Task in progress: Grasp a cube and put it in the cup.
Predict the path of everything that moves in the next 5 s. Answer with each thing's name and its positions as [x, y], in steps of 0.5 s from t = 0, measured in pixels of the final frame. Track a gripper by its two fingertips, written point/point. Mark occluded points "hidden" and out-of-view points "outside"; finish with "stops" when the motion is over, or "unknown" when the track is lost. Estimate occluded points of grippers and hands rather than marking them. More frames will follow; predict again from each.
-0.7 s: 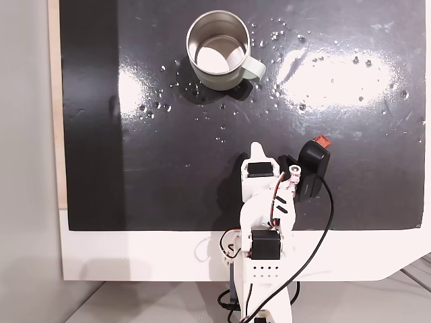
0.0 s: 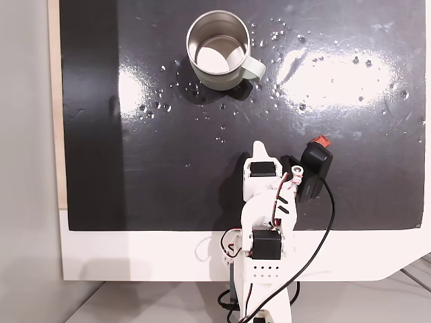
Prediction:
gripper: [261, 145]/[261, 145] [267, 143]/[267, 143] [288, 125]/[288, 125] [317, 129]/[317, 129] [333, 138]/[333, 138] [339, 153]/[339, 153] [336, 154]/[348, 142] [331, 156]/[356, 132] [323, 151]/[345, 128] [316, 154]/[335, 131] [312, 156]/[329, 134]

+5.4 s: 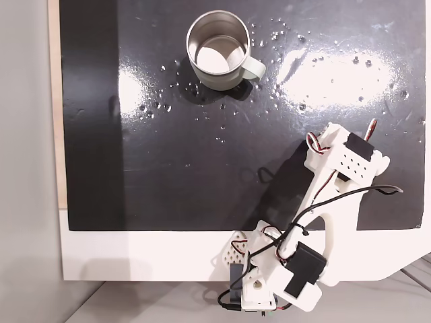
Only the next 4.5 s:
small red cube: hidden hidden hidden [316, 129] [306, 111] [296, 90] hidden hidden hidden hidden
gripper: [311, 157]/[323, 140] [312, 157]/[318, 149] [315, 146]/[321, 137] [316, 132]/[323, 122] [305, 112]/[312, 100] [281, 79]/[287, 67] [256, 57]/[262, 45] [227, 36]/[230, 24] [217, 34]/[219, 22] [214, 40]/[218, 7]

